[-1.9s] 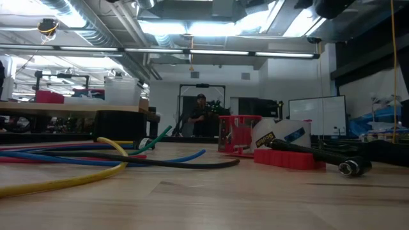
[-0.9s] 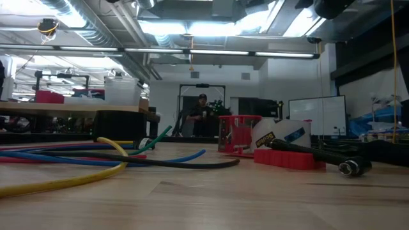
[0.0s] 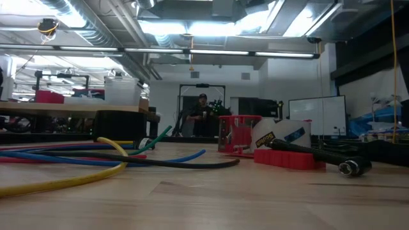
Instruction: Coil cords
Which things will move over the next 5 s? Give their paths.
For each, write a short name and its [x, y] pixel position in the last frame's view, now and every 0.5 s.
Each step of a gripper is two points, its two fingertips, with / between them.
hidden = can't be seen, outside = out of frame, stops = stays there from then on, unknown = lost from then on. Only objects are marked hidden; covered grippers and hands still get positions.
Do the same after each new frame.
spool of red wire: hidden [146, 1] [133, 23] [152, 44] [180, 58] [201, 78] [197, 114] [192, 122] [181, 133] [196, 141] [197, 141]
robot's left gripper: outside outside [122, 33]/[122, 33] [140, 52]/[140, 52] [164, 67]/[164, 67] [192, 87]/[192, 87] [183, 122]/[183, 122] [177, 128]/[177, 128] [176, 130]/[180, 124] [172, 129]/[176, 123] [160, 133]/[165, 127]
robot's right gripper: outside outside [307, 23]/[308, 28] [302, 35]/[302, 41] [285, 47]/[285, 56] [270, 61]/[270, 70] [263, 66]/[262, 75] [262, 69]/[261, 77] [262, 69]/[261, 77] [262, 70]/[261, 78] [263, 73]/[262, 81]

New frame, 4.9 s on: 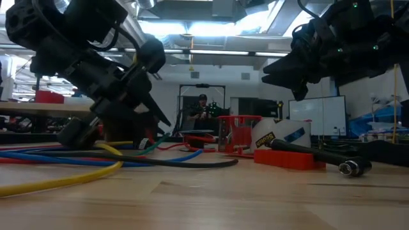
robot's left gripper: [162, 134]/[166, 128] [157, 118]/[162, 112] [189, 19]/[189, 12] outside outside [107, 10]/[107, 10] [104, 27]/[104, 27] [96, 30]/[96, 30] outside [95, 15]/[95, 14] [111, 40]/[110, 40]
robot's right gripper: [263, 73]/[262, 81] [263, 73]/[262, 80] [264, 43]/[260, 53] [290, 1]/[283, 13] outside/[310, 7] [325, 5]/[318, 16] [337, 9]/[329, 20] [343, 11]/[334, 21] outside/[355, 2] [360, 12]/[344, 23] [329, 41]/[322, 48]

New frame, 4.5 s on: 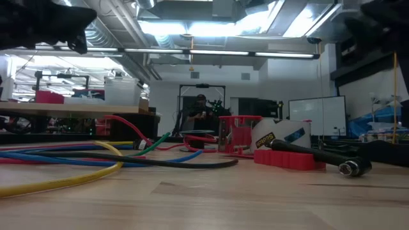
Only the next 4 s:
robot's left gripper: [95, 15]/[95, 14] [111, 40]/[110, 40] [109, 63]/[109, 63] stops
robot's right gripper: [360, 12]/[344, 23] [329, 41]/[322, 48] [320, 63]/[316, 68] stops

